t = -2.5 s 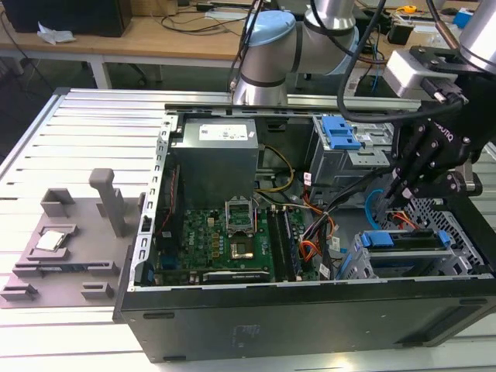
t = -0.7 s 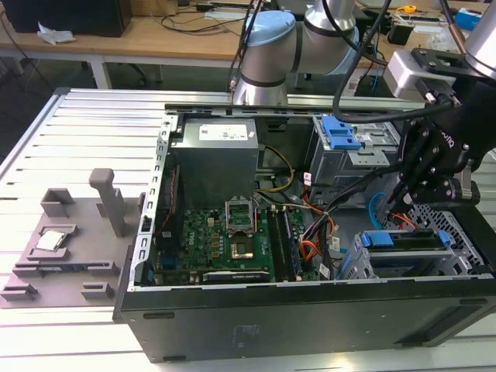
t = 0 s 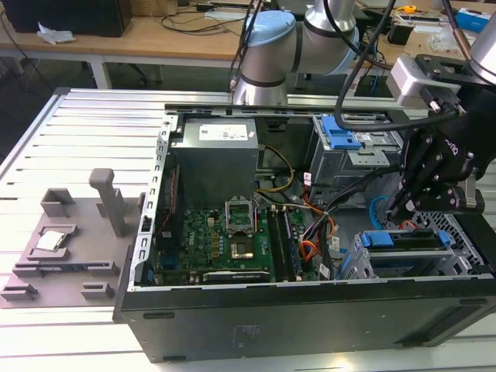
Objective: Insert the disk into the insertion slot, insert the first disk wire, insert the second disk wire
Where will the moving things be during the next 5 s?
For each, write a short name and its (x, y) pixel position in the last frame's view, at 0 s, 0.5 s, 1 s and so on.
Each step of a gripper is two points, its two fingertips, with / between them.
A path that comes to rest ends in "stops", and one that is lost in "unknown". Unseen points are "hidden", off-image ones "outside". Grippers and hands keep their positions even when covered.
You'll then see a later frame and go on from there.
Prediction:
blue SATA cable: (380, 212) (381, 213) (382, 214) (383, 214) (384, 214) (385, 215) stops
gripper: (400, 204)/(402, 208) (401, 207)/(403, 211) (400, 210)/(401, 214) (398, 212)/(400, 216) (403, 213)/(405, 217) (408, 216)/(410, 220) (409, 217)/(411, 221) (410, 219)/(412, 224) (411, 222)/(413, 226) stops

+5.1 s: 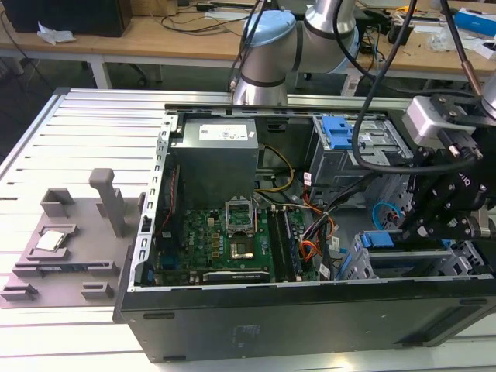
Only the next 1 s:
gripper: (411, 225)/(413, 229) (417, 212)/(421, 222) (429, 200)/(430, 200)

